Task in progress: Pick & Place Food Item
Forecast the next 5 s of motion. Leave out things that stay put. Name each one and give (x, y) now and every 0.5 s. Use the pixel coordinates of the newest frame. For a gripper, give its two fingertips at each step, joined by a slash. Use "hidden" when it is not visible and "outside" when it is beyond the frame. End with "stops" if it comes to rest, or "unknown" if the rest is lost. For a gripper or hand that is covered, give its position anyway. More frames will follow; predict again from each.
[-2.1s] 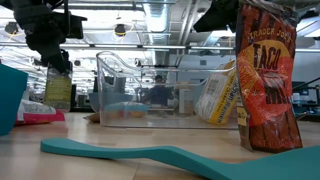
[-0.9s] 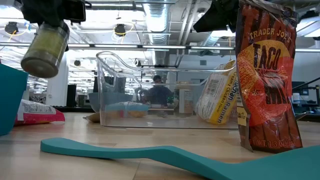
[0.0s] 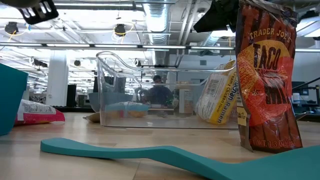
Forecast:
glass spice jar with green label: (19, 1) hidden hidden (1, 19) hidden hidden hidden hidden hidden hidden hidden

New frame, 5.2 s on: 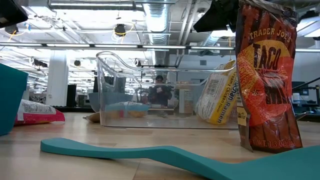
robot's left gripper: outside outside outside (22, 16)/(13, 8) (24, 41)/(22, 40) (17, 51)/(17, 51) outside outside outside outside outside

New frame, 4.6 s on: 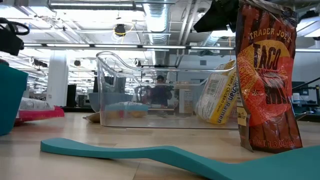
red ramen packet: (26, 110) (29, 107) (32, 107) (35, 107) (39, 107) (45, 97) (53, 79) (58, 55) (77, 18) (97, 10) (114, 10)
robot's left gripper: outside outside outside outside outside outside (35, 53)/(35, 53) (50, 23)/(50, 23) outside outside outside
robot's right gripper: (195, 28)/(197, 30) (195, 28)/(197, 30) (195, 28)/(197, 30) (195, 28)/(197, 30) (195, 28)/(197, 30) (195, 28)/(197, 30) (195, 28)/(197, 30) (195, 28)/(197, 30) (194, 27)/(196, 29) (192, 21)/(193, 24) (195, 9)/(194, 12)

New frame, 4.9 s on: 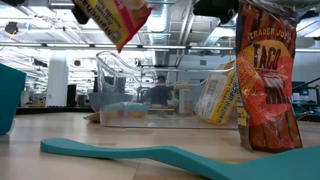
red ramen packet: (113, 10) (120, 12) (126, 15) (130, 16) (130, 17) (131, 18) (131, 17) (131, 17) (148, 24) (169, 34) (177, 47)
robot's right gripper: (195, 9)/(194, 12) outside/(190, 4) outside/(176, 8) (169, 8)/(169, 17) (169, 9)/(169, 19) (166, 12)/(167, 20) (167, 16)/(167, 19) (167, 18)/(167, 18) (169, 19)/(169, 19) (184, 10)/(184, 10) (190, 19)/(190, 19)

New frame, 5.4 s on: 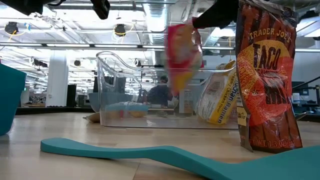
red ramen packet: (183, 57) (198, 59) (197, 61) (195, 68) (193, 75) (192, 83) (192, 81) (190, 86) (190, 87) stops
robot's right gripper: (193, 26)/(193, 26) (196, 27)/(196, 27) (199, 27)/(199, 27) (203, 27)/(203, 27) (204, 43)/(204, 43) (206, 61)/(206, 61) (204, 62)/(204, 62) (205, 62)/(204, 62) (205, 61)/(204, 62) (211, 63)/(209, 64) (201, 32)/(200, 34)

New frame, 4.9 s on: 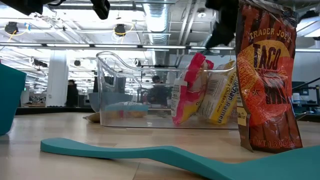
red ramen packet: (190, 89) (191, 89) (192, 89) (193, 91) (195, 94) (197, 98) stops
robot's right gripper: (206, 43)/(205, 45) (186, 26)/(186, 26) (182, 54)/(182, 54) (203, 72)/(203, 72) (200, 55)/(200, 55) (215, 48)/(215, 48) (239, 53)/(239, 53) (243, 17)/(243, 17) (244, 24)/(244, 24) (250, 61)/(250, 61) (255, 84)/(255, 84)

